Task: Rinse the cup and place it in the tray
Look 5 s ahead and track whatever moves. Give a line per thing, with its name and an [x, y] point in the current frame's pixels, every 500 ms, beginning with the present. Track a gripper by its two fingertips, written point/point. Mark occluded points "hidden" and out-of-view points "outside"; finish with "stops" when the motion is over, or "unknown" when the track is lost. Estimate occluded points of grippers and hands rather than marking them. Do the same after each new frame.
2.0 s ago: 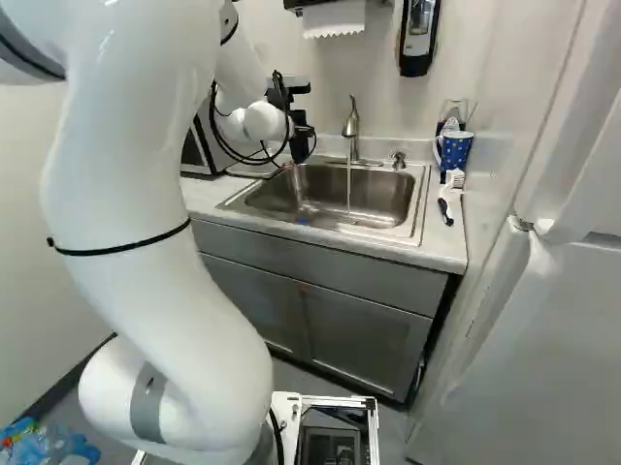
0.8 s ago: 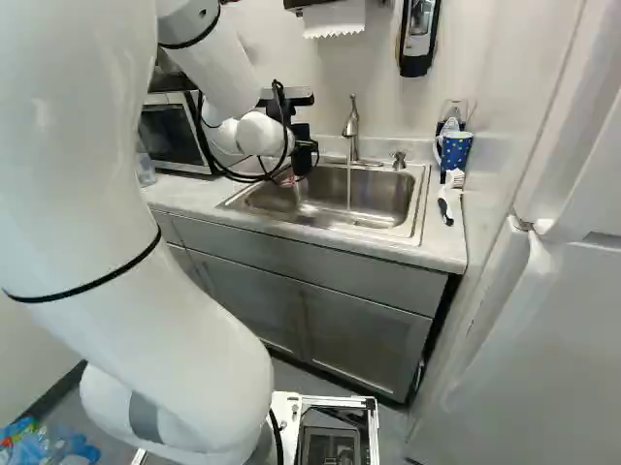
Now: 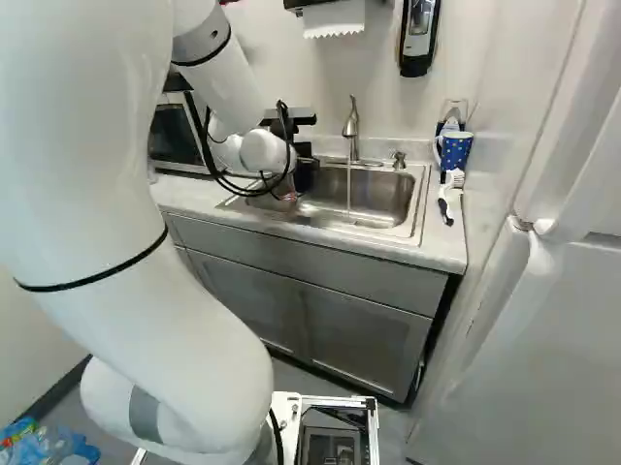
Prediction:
black cup: [303, 168] [304, 168] [304, 168] [307, 169] [315, 170] [324, 171] [335, 173] [342, 176] stops
robot gripper: [292, 162]/[314, 162] [293, 162]/[315, 162] [294, 163]/[316, 163] [296, 164]/[319, 164] [304, 165]/[326, 165] [314, 166]/[336, 166] [324, 168]/[347, 169] [332, 170]/[355, 171] stops

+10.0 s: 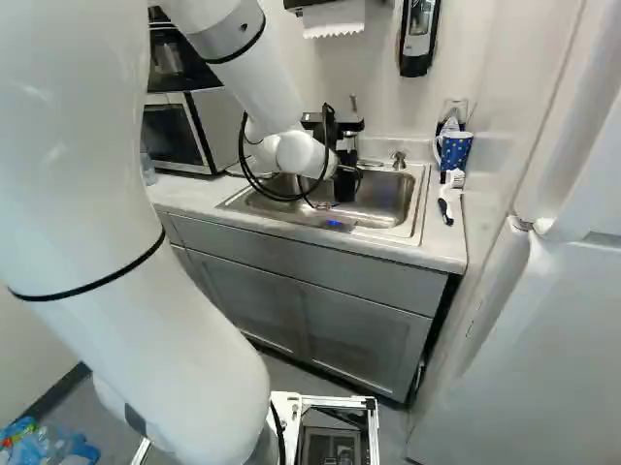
black cup: [344, 176] [344, 176] [344, 176] [344, 176] [344, 176] [338, 175] [326, 172] [312, 168] [302, 158] [299, 147] [298, 142]
robot gripper: [335, 170]/[357, 171] [335, 170]/[357, 171] [335, 170]/[357, 171] [335, 170]/[357, 171] [335, 170]/[357, 171] [328, 169]/[351, 170] [316, 167]/[339, 167] [302, 162]/[324, 162] [291, 152]/[314, 152] [288, 141]/[312, 141] [287, 136]/[311, 136]

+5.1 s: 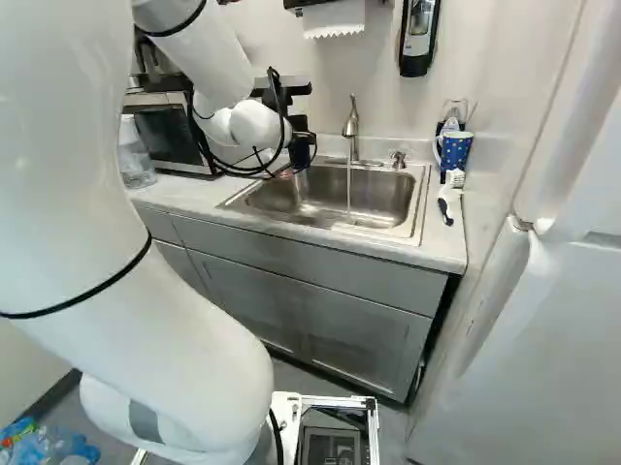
robot gripper: [287, 136]/[310, 136] [289, 134]/[311, 140] [290, 133]/[311, 144] [294, 130]/[308, 148] [299, 127]/[306, 150] [303, 126]/[306, 150] [307, 125]/[306, 149] stops

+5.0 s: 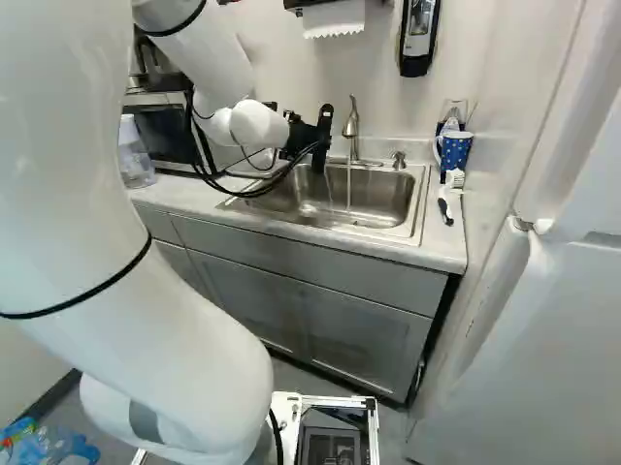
black cup: [302, 136] [302, 135] [302, 135] [301, 136] [299, 138] [298, 139] [298, 140] [298, 140] [297, 140] [297, 140] [287, 133]
robot gripper: [310, 125]/[303, 148] [312, 125]/[302, 148] [311, 126]/[303, 148] [307, 125]/[305, 148] [303, 126]/[306, 149] [299, 127]/[307, 150] [295, 129]/[308, 148] [292, 130]/[310, 145] [290, 131]/[310, 142] [288, 133]/[310, 139] [278, 126]/[301, 131]

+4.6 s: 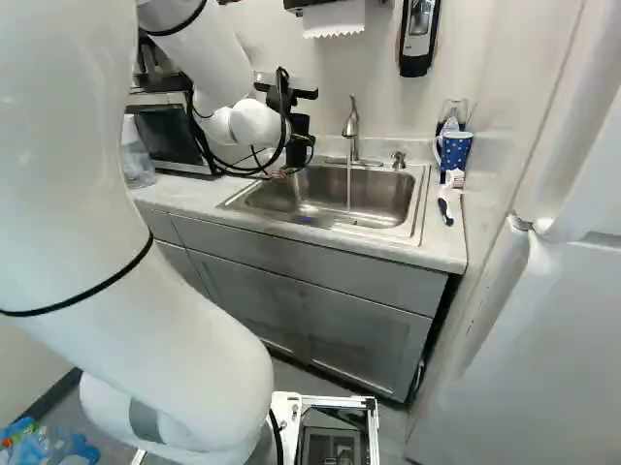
black cup: [297, 140] [285, 131] [273, 128] [260, 127] [256, 126] [257, 133] [259, 141] [261, 148] stops
robot gripper: [287, 133]/[310, 139] [275, 124]/[299, 129] [263, 120]/[286, 124] [250, 120]/[273, 123] [246, 119]/[269, 121] [247, 126]/[271, 128] [248, 136]/[273, 137] [249, 140]/[279, 141] [246, 139]/[284, 141] [244, 131]/[284, 134] [244, 121]/[283, 124]

